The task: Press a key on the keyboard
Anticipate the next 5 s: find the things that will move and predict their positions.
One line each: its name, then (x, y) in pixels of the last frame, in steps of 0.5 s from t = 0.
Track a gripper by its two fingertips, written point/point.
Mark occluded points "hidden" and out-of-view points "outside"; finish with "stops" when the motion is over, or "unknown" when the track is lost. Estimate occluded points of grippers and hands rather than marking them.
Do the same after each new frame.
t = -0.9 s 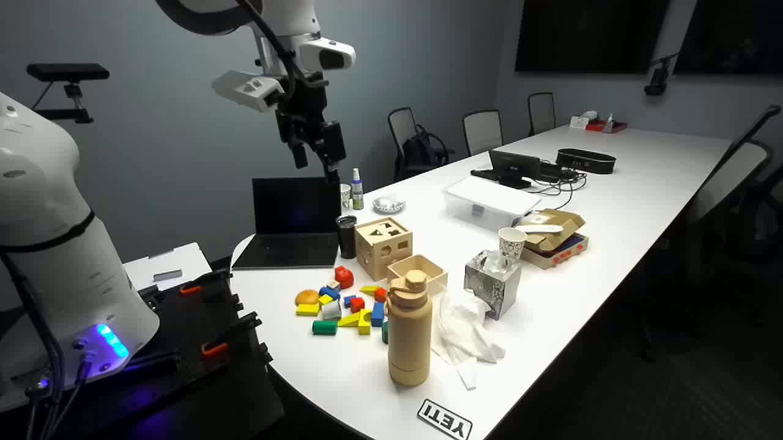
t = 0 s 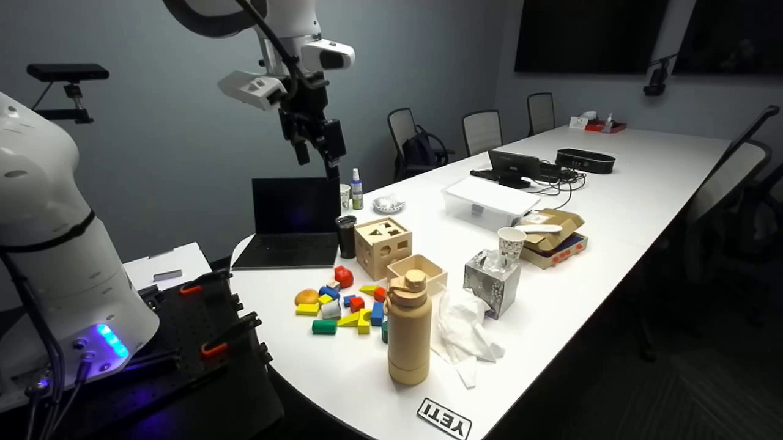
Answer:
black robot gripper: (303, 163)/(333, 177) (300, 176)/(328, 186) (296, 189)/(323, 196) (293, 203)/(318, 205) (305, 220)/(317, 223) (313, 232)/(318, 233) (319, 239)/(323, 240) (320, 242)/(324, 243) (321, 237)/(325, 237) (323, 217)/(328, 217) (324, 198)/(330, 198)

